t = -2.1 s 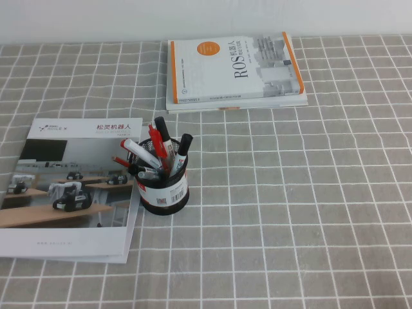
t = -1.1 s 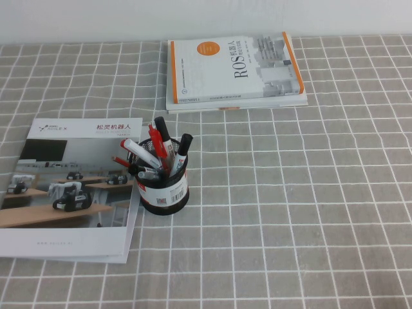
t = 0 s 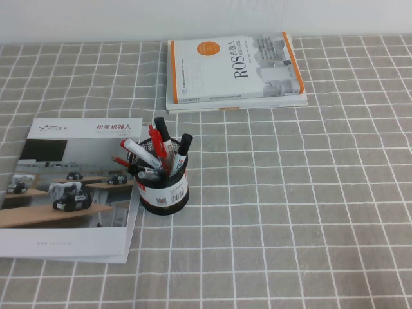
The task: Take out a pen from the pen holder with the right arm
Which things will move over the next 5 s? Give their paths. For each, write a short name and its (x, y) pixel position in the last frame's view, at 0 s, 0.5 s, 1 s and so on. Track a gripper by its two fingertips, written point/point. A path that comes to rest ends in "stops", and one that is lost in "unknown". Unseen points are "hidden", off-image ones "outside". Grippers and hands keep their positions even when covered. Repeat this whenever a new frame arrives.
white marker with black cap: (176, 165) (176, 165) (176, 165) (176, 165) (176, 165) (176, 165) (176, 166) (175, 167) (178, 169) (181, 171) (167, 173)
black robot gripper: outside outside outside (373, 194)/(371, 183) (249, 178)/(246, 166) (190, 151)/(188, 139) (182, 147)/(181, 136) (177, 147)/(177, 138) (174, 147)/(173, 138) (171, 145)/(171, 136) (154, 152)/(152, 142)

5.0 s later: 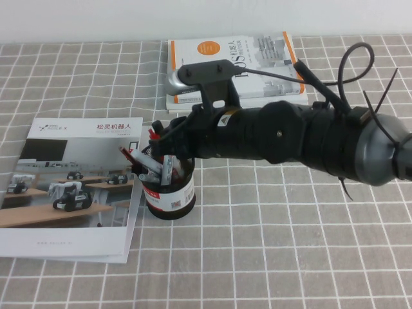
white marker with black cap: (167, 173) (164, 152) (227, 135) (340, 164) (333, 181) (327, 182) (323, 183) (327, 183) (331, 182) stops
black robot gripper: (154, 152)/(152, 142) (153, 133)/(148, 122) (207, 98)/(200, 86) (332, 126)/(339, 126) (322, 148)/(331, 146) (313, 149)/(325, 147) (308, 148)/(320, 145) (316, 137)/(320, 130) (325, 126)/(321, 114) (395, 147)/(389, 133) outside

